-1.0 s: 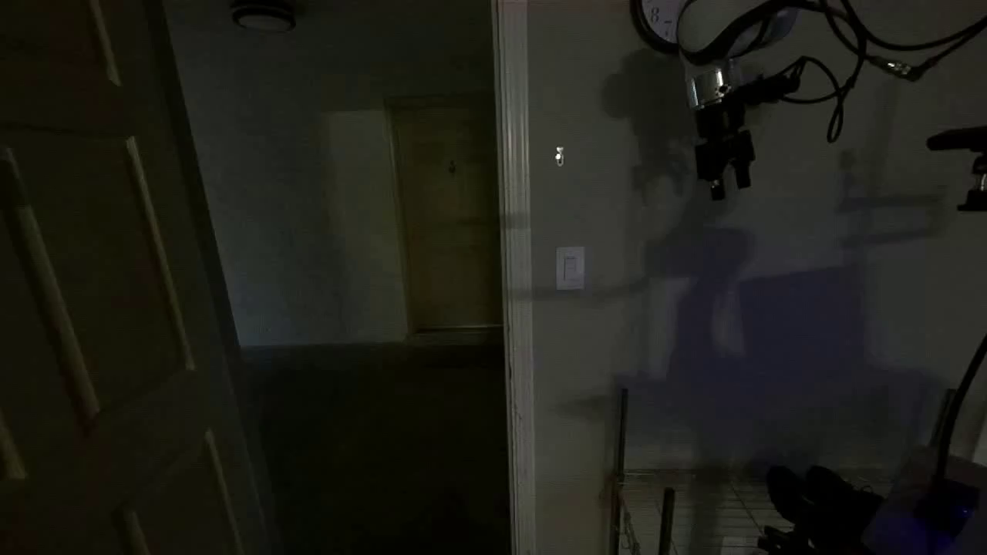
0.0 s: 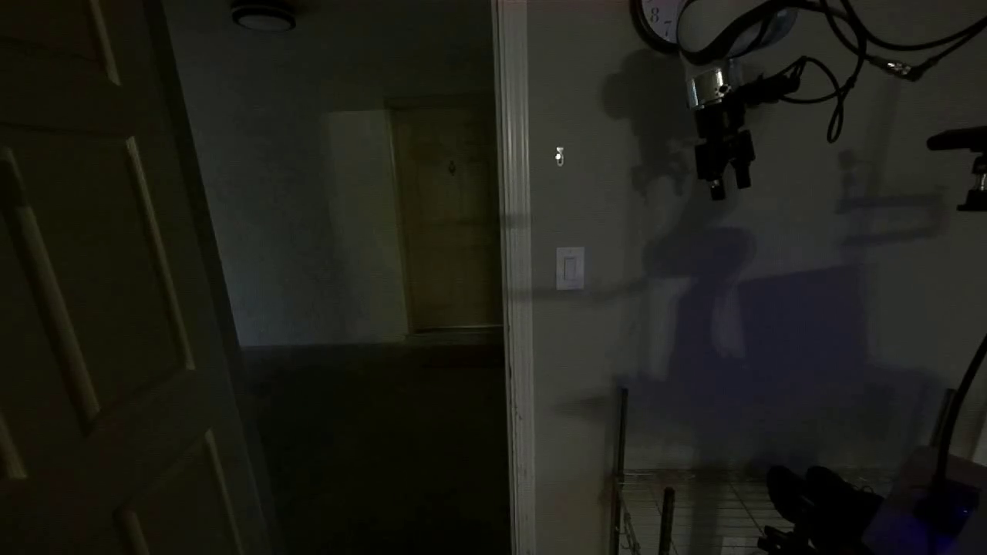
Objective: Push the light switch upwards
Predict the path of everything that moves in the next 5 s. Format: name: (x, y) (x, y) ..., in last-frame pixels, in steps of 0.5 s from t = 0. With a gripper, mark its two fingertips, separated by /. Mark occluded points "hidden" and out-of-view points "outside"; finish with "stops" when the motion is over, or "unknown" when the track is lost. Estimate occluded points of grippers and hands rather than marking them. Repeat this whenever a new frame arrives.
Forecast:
gripper: (746, 189)/(721, 200) (737, 199)/(720, 207) (695, 243)/(690, 246) (675, 267)/(674, 268) (650, 266)/(649, 267) (630, 269)/(630, 269) (620, 270)/(619, 271) (620, 268)/(613, 274) (623, 269)/(613, 276) (592, 293)/(592, 293) (579, 281)/(577, 281)

